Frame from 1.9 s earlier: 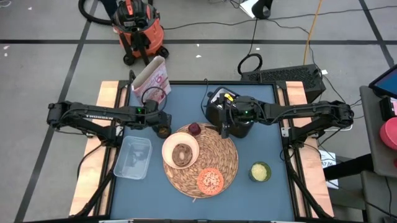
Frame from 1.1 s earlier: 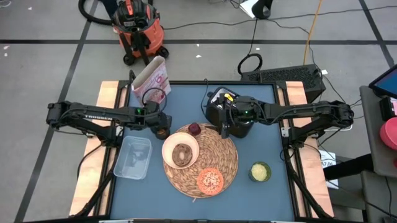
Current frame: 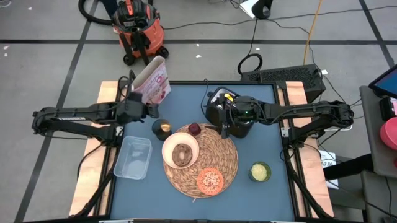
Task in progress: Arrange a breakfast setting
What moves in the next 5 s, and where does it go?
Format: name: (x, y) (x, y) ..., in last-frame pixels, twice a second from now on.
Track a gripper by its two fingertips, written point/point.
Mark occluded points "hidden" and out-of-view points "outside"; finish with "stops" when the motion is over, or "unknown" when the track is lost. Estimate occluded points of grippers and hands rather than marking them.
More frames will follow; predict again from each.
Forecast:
gold spoon: (159, 118) (167, 110) (170, 104) (173, 102) (180, 102) (185, 103) stops
robot's left gripper: (157, 105)/(158, 105) (163, 98)/(164, 98) (165, 93)/(165, 93) (167, 91)/(168, 91) (177, 93)/(178, 93) (182, 94)/(183, 94) stops
robot's right gripper: (204, 126)/(204, 107) (204, 126)/(204, 107) (205, 128)/(206, 109) (206, 126)/(207, 108) (202, 118)/(204, 100) (201, 119)/(203, 99) (196, 111)/(201, 92) (190, 111)/(195, 94) (191, 110)/(195, 97) (191, 109)/(194, 98) (192, 111)/(194, 102)

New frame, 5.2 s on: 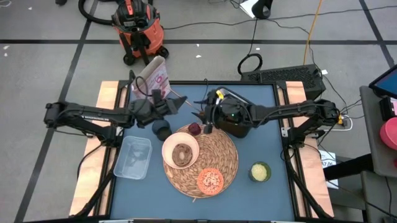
gold spoon: (189, 103) (189, 103) (189, 103) (189, 103) (189, 107) (196, 112) (212, 121) (226, 130) (227, 134) (228, 138) (228, 142)
robot's left gripper: (186, 97)/(186, 97) (187, 98)/(188, 98) (187, 99)/(188, 99) (187, 99)/(188, 99) (189, 104)/(191, 106) (178, 104)/(180, 108) (173, 103)/(175, 108) (189, 115)/(190, 119) (204, 131)/(205, 134) (218, 143)/(219, 146) (219, 145)/(221, 149)
robot's right gripper: (192, 112)/(194, 102) (193, 110)/(195, 102) (194, 106)/(194, 105) (194, 106)/(194, 106) (194, 107)/(194, 106) (198, 111)/(198, 111) (212, 127)/(212, 127) (226, 139)/(226, 139) (230, 142)/(230, 142) stops

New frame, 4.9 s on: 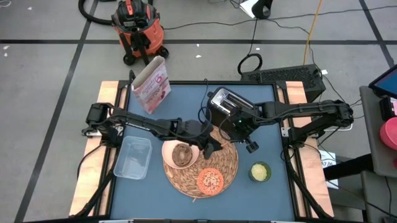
gold spoon: (228, 142) (228, 142) (228, 142) (228, 142) (228, 142) (228, 141) (230, 140) (233, 137) (237, 134) (239, 130) (239, 128)
robot's left gripper: (221, 145)/(222, 148) (218, 146)/(220, 149) (219, 147)/(219, 148) (219, 147)/(219, 148) (219, 147)/(219, 148) (219, 147)/(219, 148) (219, 147)/(220, 147) (224, 145)/(224, 145) (228, 142)/(228, 143) (230, 140)/(230, 141) (231, 137)/(231, 138)
robot's right gripper: (230, 143)/(230, 142) (229, 142)/(229, 142) (229, 142)/(229, 142) (229, 142)/(229, 142) (227, 144)/(224, 139) (226, 143)/(222, 135) (236, 127)/(234, 116) (258, 119)/(257, 108) (264, 120)/(262, 109) (257, 117)/(258, 106) (244, 126)/(245, 117)

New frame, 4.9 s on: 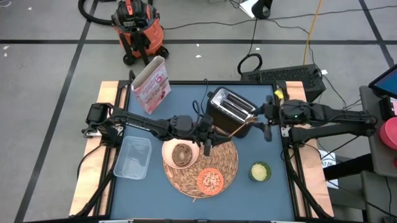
gold spoon: (239, 128) (240, 127) (240, 126) (240, 126) (240, 126) (240, 127) (241, 128) (242, 128) (244, 130) (246, 134) (240, 142)
robot's left gripper: (231, 138)/(231, 139) (231, 136)/(231, 136) (231, 135)/(231, 136) (231, 135)/(231, 136) (231, 135)/(231, 136) (231, 136)/(231, 137) (231, 135)/(231, 137) (231, 135)/(231, 140) (229, 138)/(229, 144) (224, 135)/(225, 140) (206, 121)/(207, 128)
robot's right gripper: (248, 123)/(249, 114) (239, 128)/(238, 119) (241, 125)/(240, 115) (248, 126)/(245, 116) (245, 124)/(242, 116) (245, 119)/(244, 118) (244, 119)/(244, 118) (244, 120)/(244, 119) (247, 120)/(247, 119) (248, 123)/(247, 122) (242, 126)/(241, 125)

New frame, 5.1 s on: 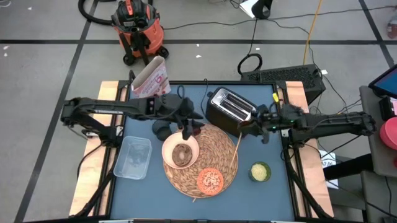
gold spoon: (238, 144) (235, 154) (234, 162) (232, 167) (231, 169) (230, 170) (230, 172) stops
robot's right gripper: (238, 128)/(238, 127) (231, 143)/(231, 142) (228, 152)/(228, 151) (226, 156)/(226, 156) (226, 157)/(226, 157) (227, 156)/(227, 156) (225, 159)/(225, 159) stops

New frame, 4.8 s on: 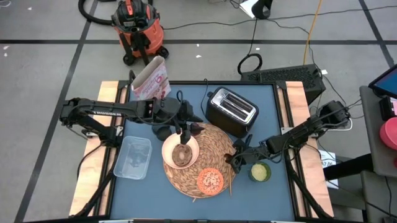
robot's right gripper: (225, 160)/(226, 160) (226, 160)/(227, 159) (228, 160)/(229, 158) (228, 161)/(231, 156) (228, 161)/(230, 156) (226, 153)/(227, 148) (221, 149)/(221, 142) (220, 149)/(219, 142) (222, 155)/(220, 148) (225, 156)/(224, 150) (227, 157)/(225, 150)

